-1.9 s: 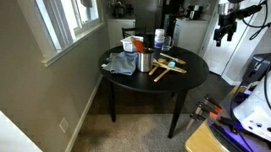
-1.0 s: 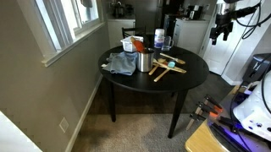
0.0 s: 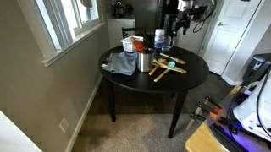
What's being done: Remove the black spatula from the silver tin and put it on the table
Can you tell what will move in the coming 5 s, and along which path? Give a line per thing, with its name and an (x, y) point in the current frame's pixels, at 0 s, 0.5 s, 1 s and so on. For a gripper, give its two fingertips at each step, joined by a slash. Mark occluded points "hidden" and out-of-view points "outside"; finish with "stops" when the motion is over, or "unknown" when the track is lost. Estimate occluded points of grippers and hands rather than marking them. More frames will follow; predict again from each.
gripper: (184, 35)/(175, 37) (172, 34)/(164, 37) (170, 34)/(162, 37) (169, 35)/(161, 38) (160, 40)/(151, 44) (155, 38)/(145, 42) (153, 40)/(142, 43) (151, 37)/(141, 40) (152, 33)/(142, 36) (155, 32)/(145, 36) (155, 36)/(147, 39)

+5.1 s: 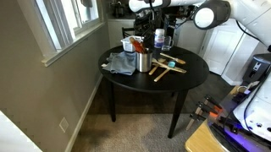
black spatula: (147, 52) (147, 51) (149, 47) (153, 41) (154, 39) (156, 42) (161, 53) (164, 58) stops
gripper: (154, 36)/(148, 39) (152, 37)/(151, 38) (154, 34)/(153, 34) (157, 21)/(156, 22) (158, 16)/(157, 16) (160, 9)/(159, 9) outside outside outside stops

